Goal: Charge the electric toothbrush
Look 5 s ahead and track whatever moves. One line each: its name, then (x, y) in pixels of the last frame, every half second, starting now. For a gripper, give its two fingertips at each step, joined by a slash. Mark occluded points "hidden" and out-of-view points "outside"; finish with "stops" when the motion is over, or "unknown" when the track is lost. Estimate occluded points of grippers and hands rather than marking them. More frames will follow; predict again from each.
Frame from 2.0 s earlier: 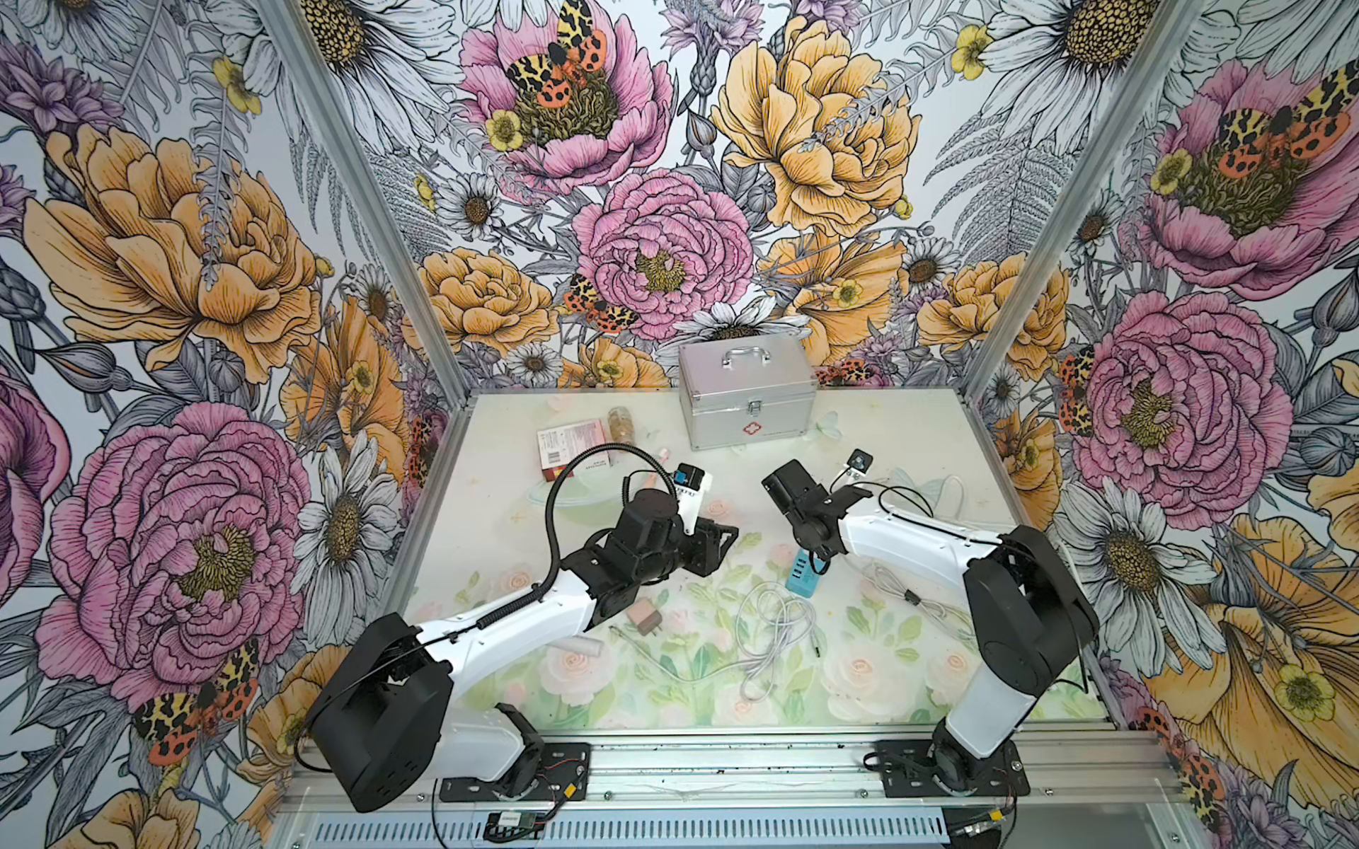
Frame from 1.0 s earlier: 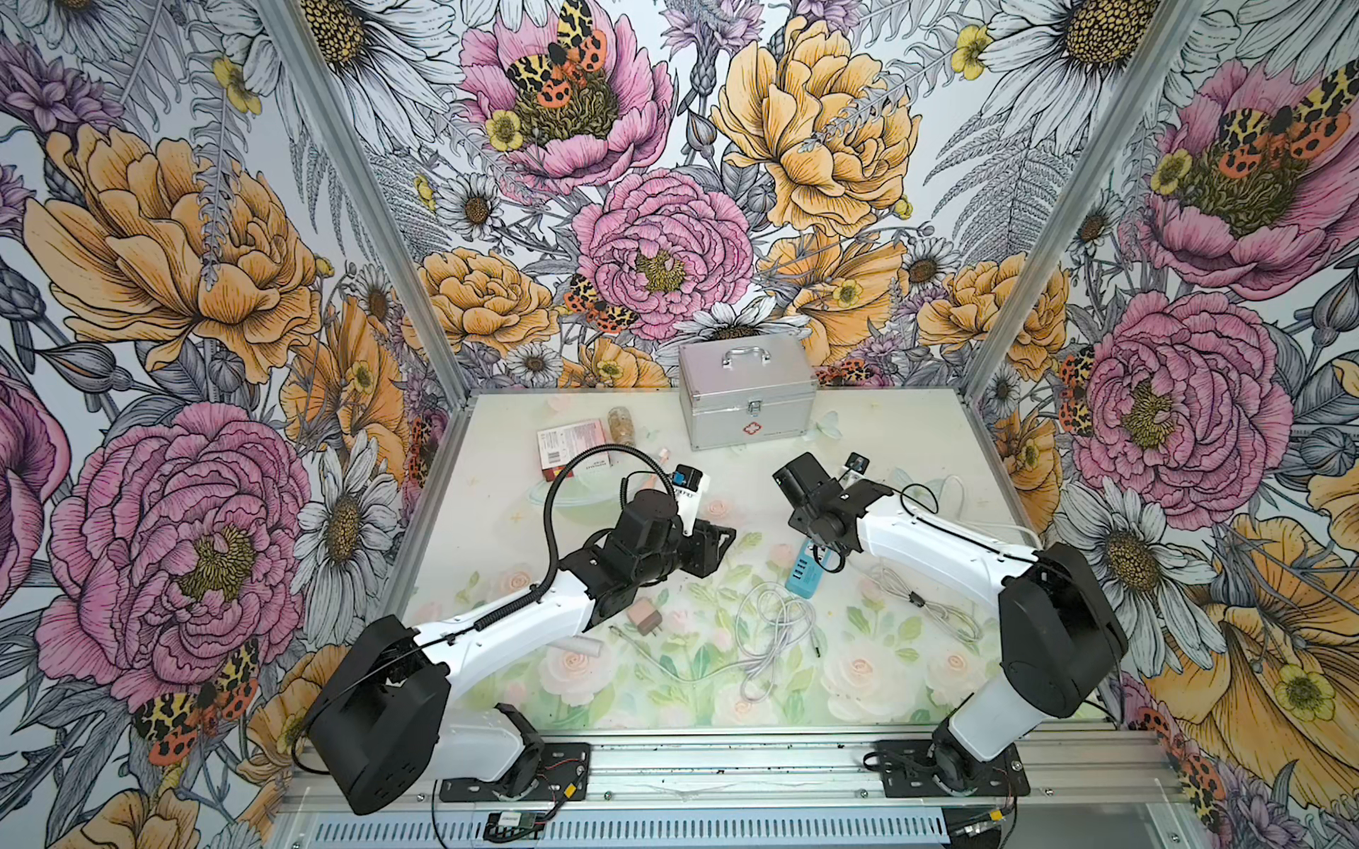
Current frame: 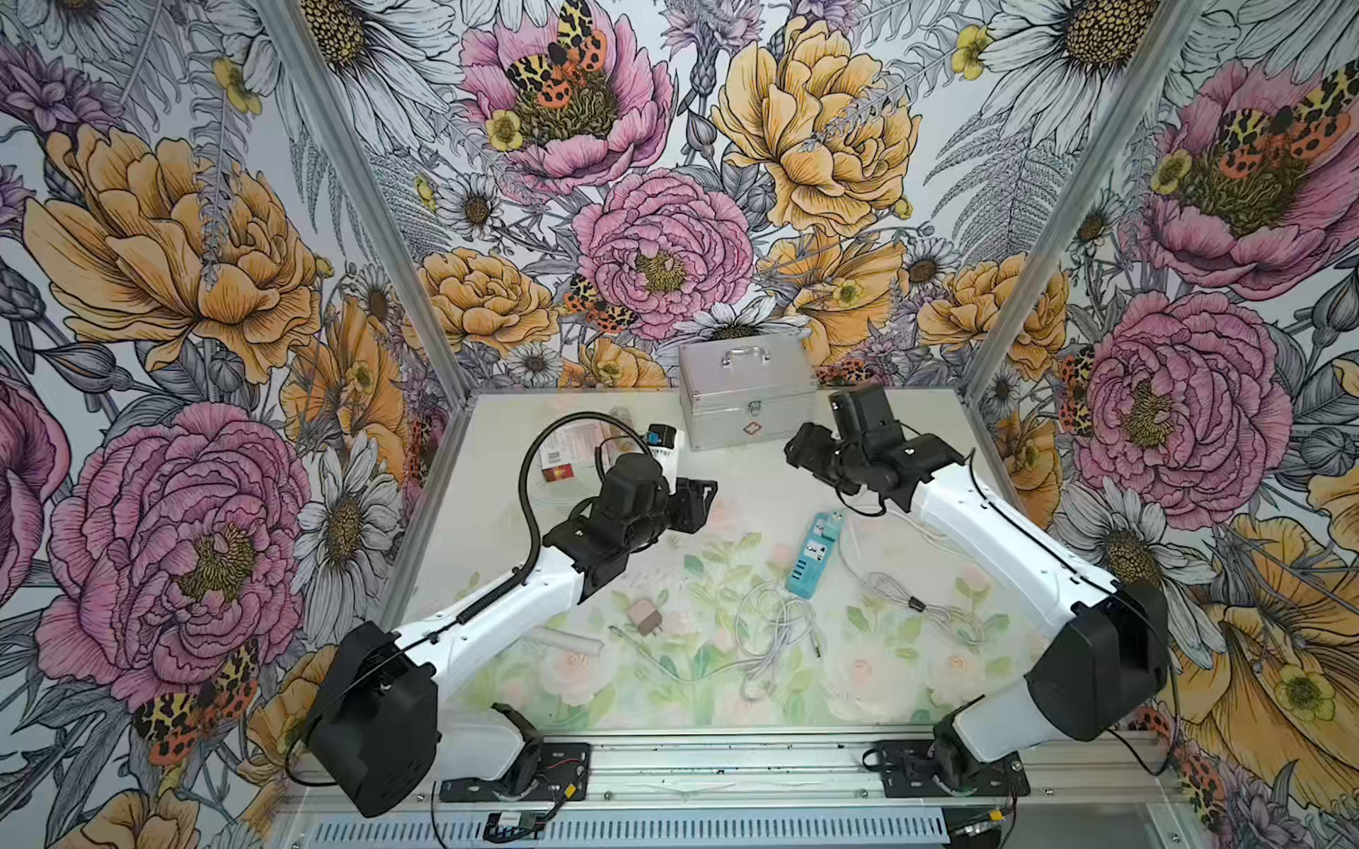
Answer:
white charging cable with black tie: (915, 594) (915, 594) (915, 594) (915, 594) (905, 584) (892, 571) (876, 573) (867, 575) stops
left gripper: (718, 486)/(705, 486) (759, 489)/(747, 487) (764, 488)/(752, 486) (764, 488)/(752, 486) (773, 472)/(761, 469) (784, 452)/(773, 448) (803, 434)/(797, 428) (805, 425)/(800, 421) stops
right gripper: (786, 450)/(798, 461) (841, 474)/(857, 484) (843, 485)/(859, 495) (847, 486)/(856, 493) (835, 467)/(840, 473) (820, 444)/(824, 448) (800, 454)/(804, 458) (789, 462)/(793, 466) stops

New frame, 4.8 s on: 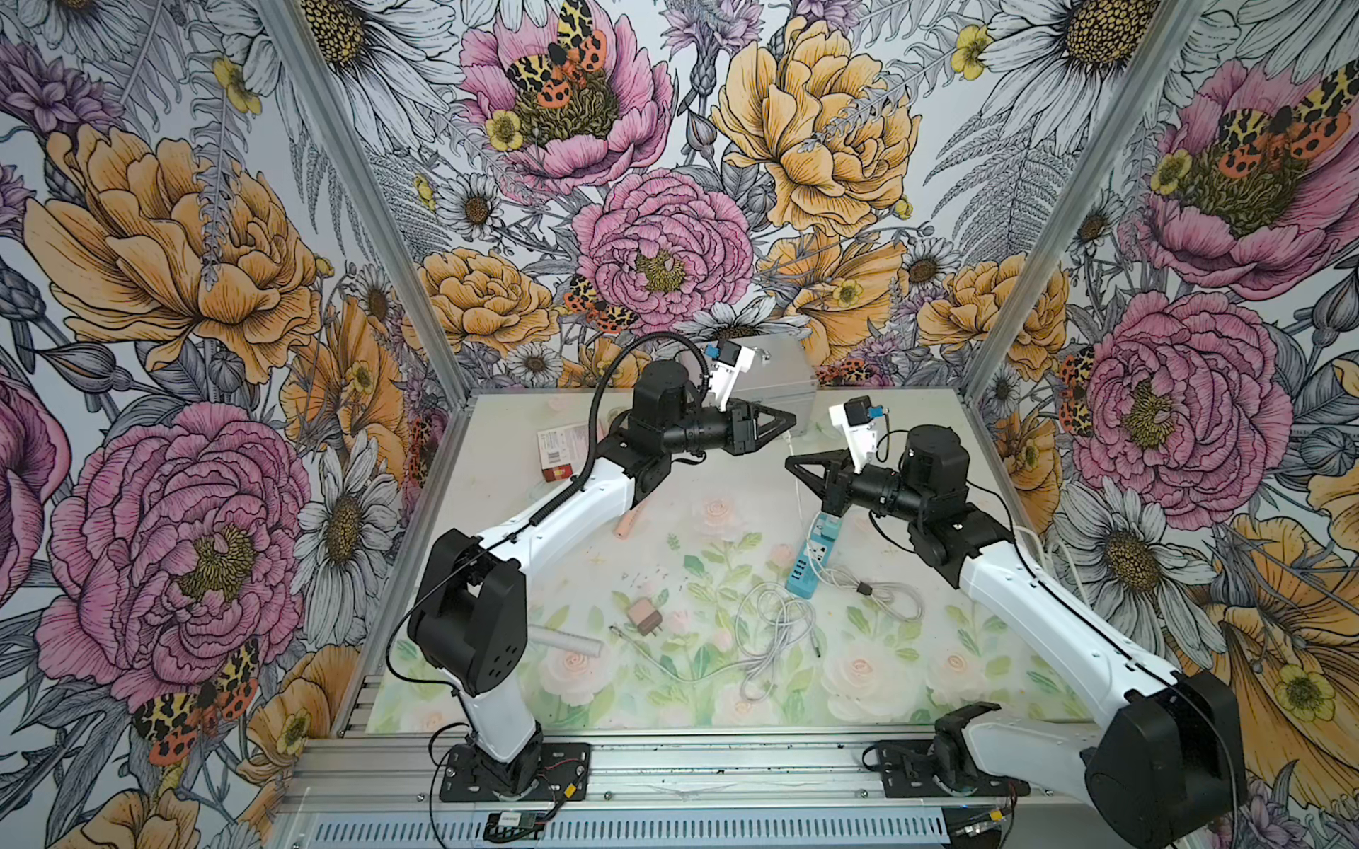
white charging cable with black tie: (862, 575) (853, 573) (848, 573) (847, 573) (847, 571) (846, 571) (845, 570) (844, 569) (840, 569) (832, 571) (824, 577)
left gripper: (796, 422)/(794, 418) (793, 422)/(790, 418) (792, 422)/(790, 418) (794, 422)/(792, 418) (805, 424)/(803, 419) (805, 420)/(803, 415) (805, 416)/(803, 411) (803, 413)/(801, 408) (795, 407)/(792, 401) (720, 422)/(712, 416) (648, 495)/(635, 486)
right gripper: (784, 461)/(788, 465) (780, 455)/(784, 459) (777, 458)/(782, 462) (783, 460)/(785, 466) (790, 445)/(792, 451) (792, 439)/(794, 446) (791, 432)/(793, 437) (789, 429)/(791, 433) (787, 431)/(789, 436) (769, 444)/(771, 449) (747, 467)/(750, 471)

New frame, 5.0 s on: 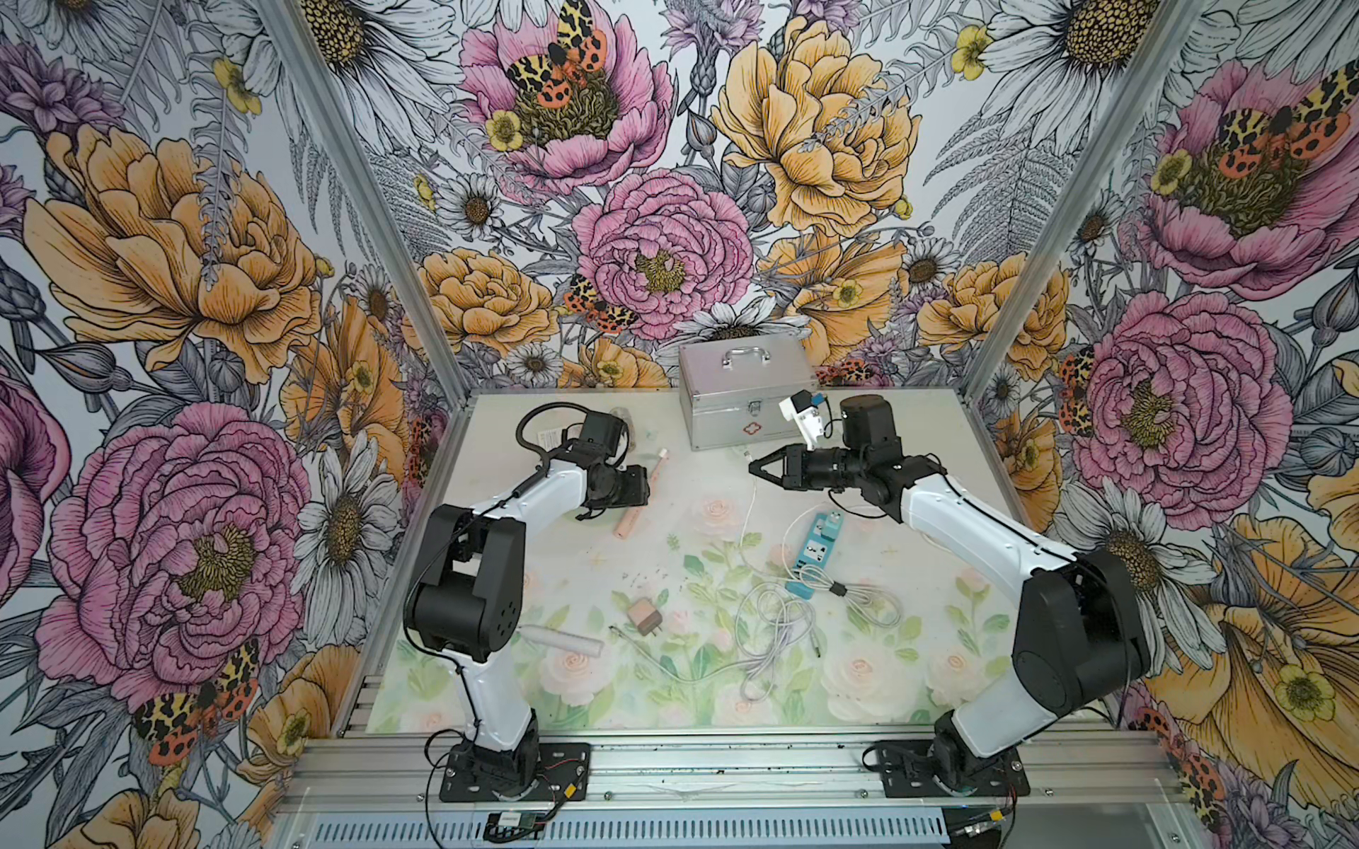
pink electric toothbrush: (639, 499) (639, 499) (641, 499) (664, 447) (687, 396) (696, 372) (694, 366) (696, 362) (696, 360) (700, 355) (709, 349)
white charging cable with black tie: (824, 577) (824, 577) (824, 577) (816, 574) (808, 570) (803, 570) (801, 571) stops
left gripper: (648, 495)/(635, 486) (650, 505)/(626, 501) (652, 503)/(631, 501) (676, 453)/(659, 448) (700, 402)/(687, 395) (707, 377)/(697, 369) (706, 371)/(695, 363) (709, 369)/(699, 361) (709, 368)/(699, 359) (712, 365)/(702, 355) (721, 360)/(711, 350)
right gripper: (747, 467)/(750, 471) (747, 467)/(750, 471) (747, 467)/(750, 471) (739, 455)/(742, 460) (731, 444)/(734, 448) (726, 443)/(728, 447) (721, 447)/(723, 451) (720, 439)/(722, 443) stops

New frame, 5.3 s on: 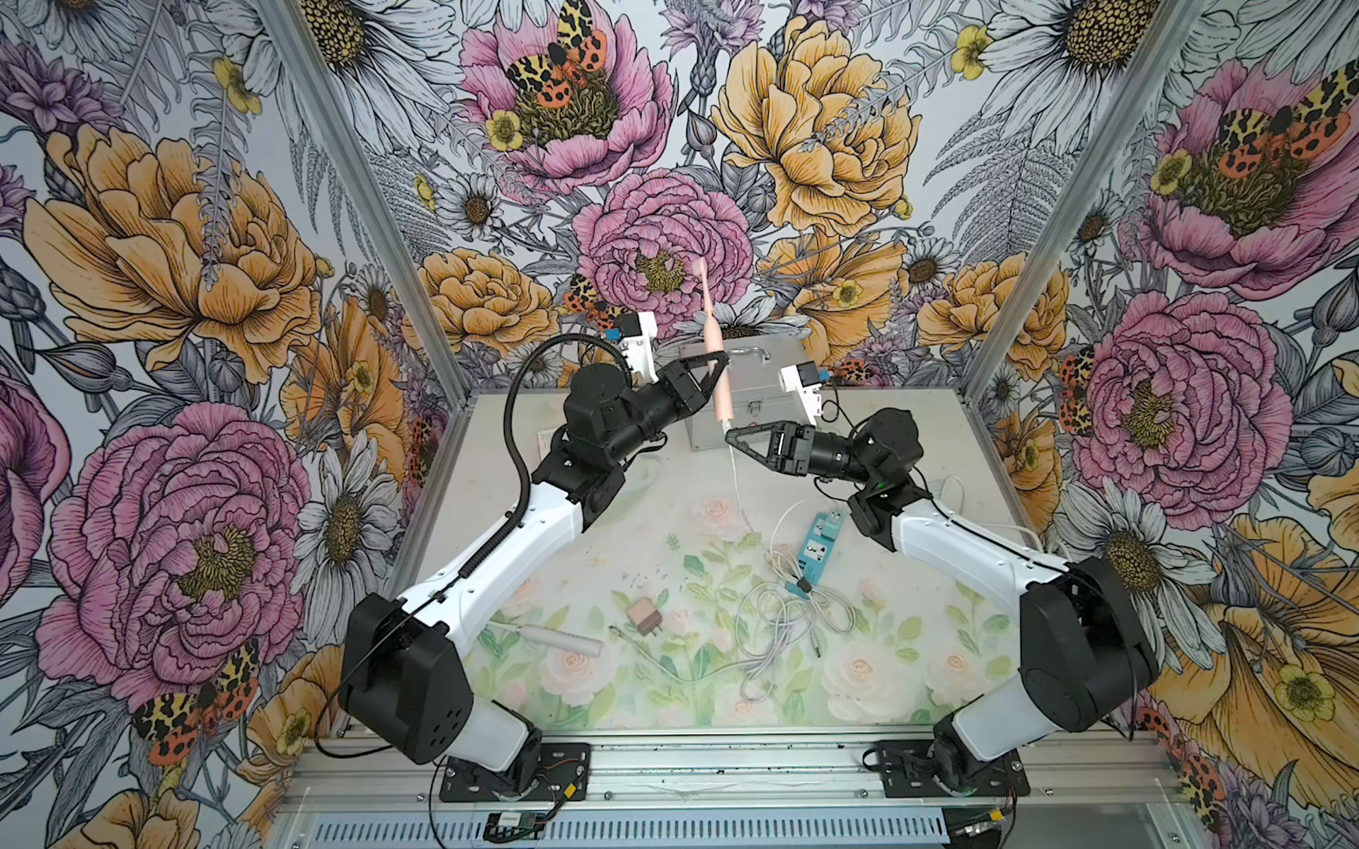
pink electric toothbrush: (716, 348) (720, 353) (736, 363) (763, 372) (789, 372) (866, 370) (931, 377) (909, 416) (888, 448) (878, 468) (877, 473)
white charging cable with black tie: (792, 567) (791, 568) (793, 572) (799, 577) (803, 577) (818, 574) (830, 570) (819, 574) stops
left gripper: (728, 359)/(718, 350) (732, 365)/(723, 357) (749, 376)/(740, 368) (776, 390)/(765, 383) (787, 396)/(776, 389) (765, 407)/(753, 403) (743, 454)/(728, 454) (778, 518)/(761, 518) (761, 521)/(745, 519) (745, 512)/(730, 510) (699, 515)/(686, 513)
right gripper: (724, 433)/(726, 437) (731, 433)/(733, 437) (741, 440)/(744, 445) (753, 445)/(755, 451) (769, 437)/(772, 444) (839, 435)/(843, 442) (902, 439)/(908, 446) (887, 458)/(896, 464) (871, 477)/(882, 481) (863, 472)/(879, 477) (783, 497)/(801, 502)

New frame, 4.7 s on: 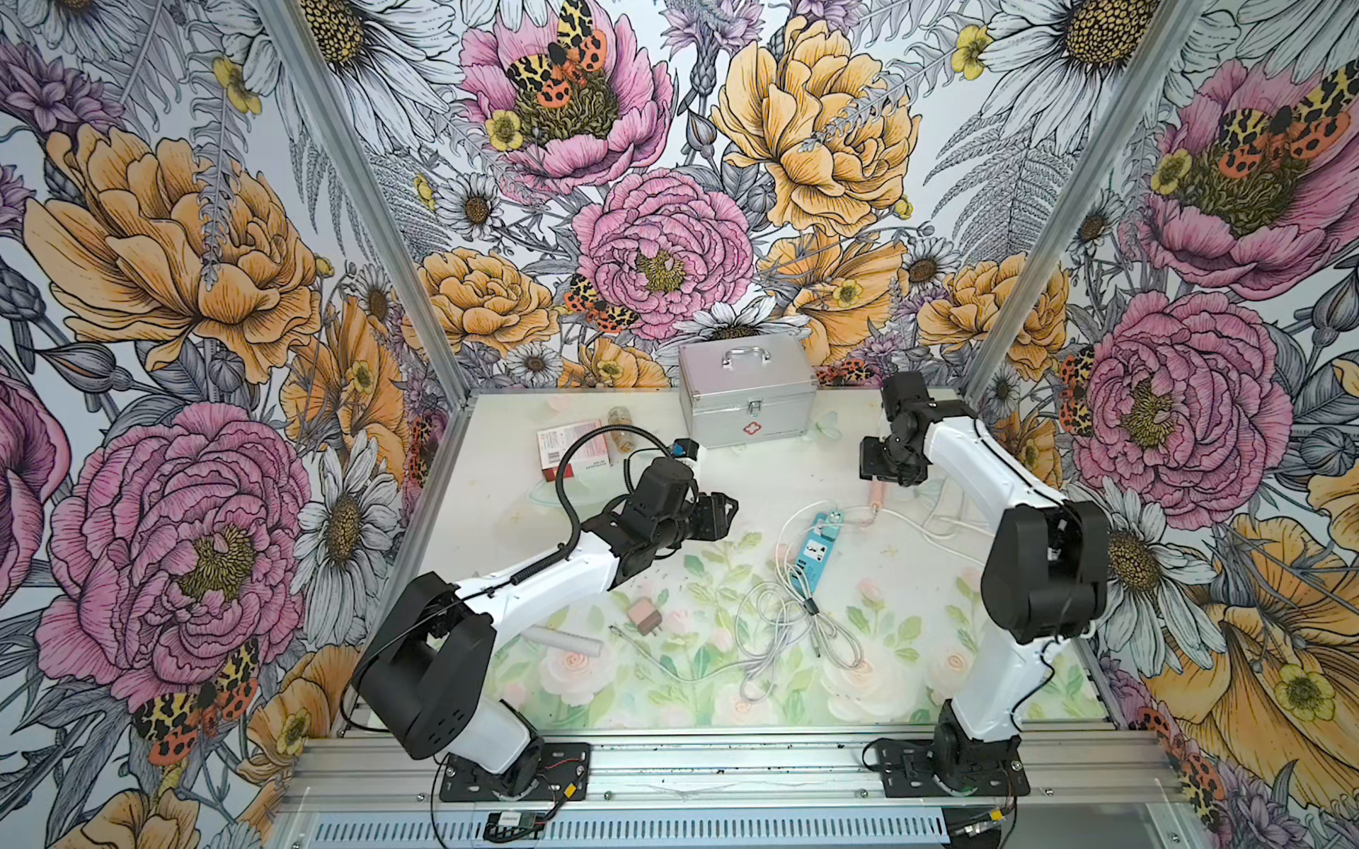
white charging cable with black tie: (818, 582) (818, 582) (830, 591) (860, 616) (879, 631) stops
small pink charger adapter: (643, 616) (643, 616) (643, 616) (643, 616) (643, 616) hidden hidden hidden (752, 533) (771, 531) (784, 527)
left gripper: (739, 505)/(724, 503) (673, 522)/(660, 520) (645, 558)/(631, 556) (649, 568)/(633, 568) (660, 595)/(638, 597) (664, 615)/(638, 619) (661, 621)/(637, 626) (705, 589)/(685, 583) (767, 543)/(750, 524) (786, 541)/(767, 524) (781, 544)/(756, 526)
right gripper: (862, 465)/(881, 469) (730, 518)/(747, 524) (721, 566)/(740, 570) (778, 581)/(797, 585) (795, 583)/(812, 587) (791, 570)/(803, 582) (791, 552)/(802, 569) (791, 529)/(808, 547) (790, 503)/(815, 522) (764, 514)/(788, 533) (775, 515)/(794, 533)

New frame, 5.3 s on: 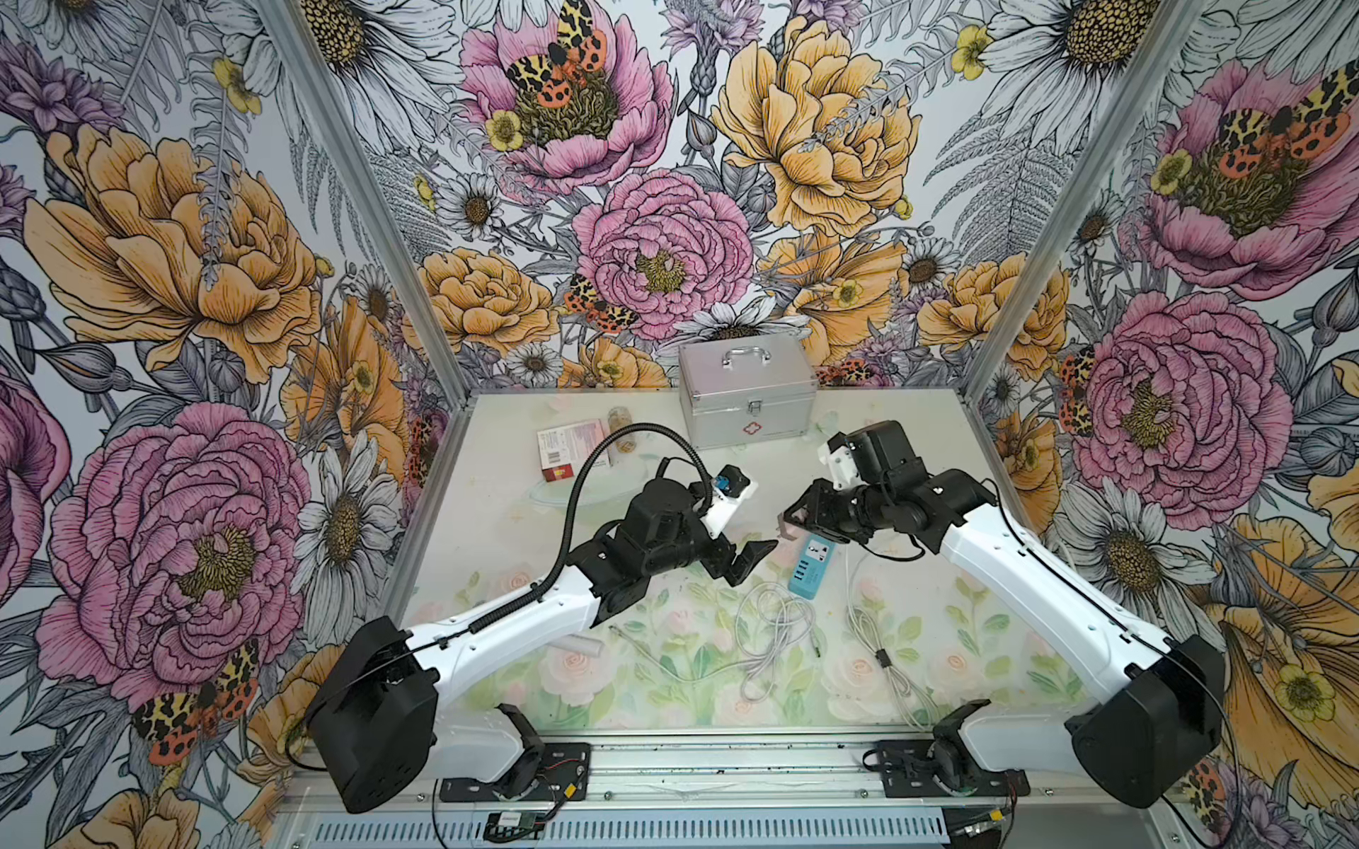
small pink charger adapter: (792, 524) (794, 537) hidden hidden hidden hidden hidden hidden (835, 516) stops
blue power strip: (813, 554) (813, 554) (813, 554) (813, 554) (815, 558) (821, 535) stops
left gripper: (777, 545)/(750, 526) (735, 533)/(711, 531) (733, 536)/(709, 533) (730, 539)/(706, 535) (723, 541)/(699, 537) (720, 538)/(697, 534) (721, 536)/(697, 532) (722, 535)/(699, 531) (737, 537)/(713, 532) stops
right gripper: (781, 516)/(798, 533) (784, 531)/(803, 541) (793, 535)/(814, 545) (802, 539)/(823, 548) (802, 541)/(823, 549) (809, 520)/(832, 528) (804, 522)/(827, 532) (793, 538)/(817, 549) (788, 608)/(810, 613) (794, 633)/(816, 637) (801, 647)/(822, 652)

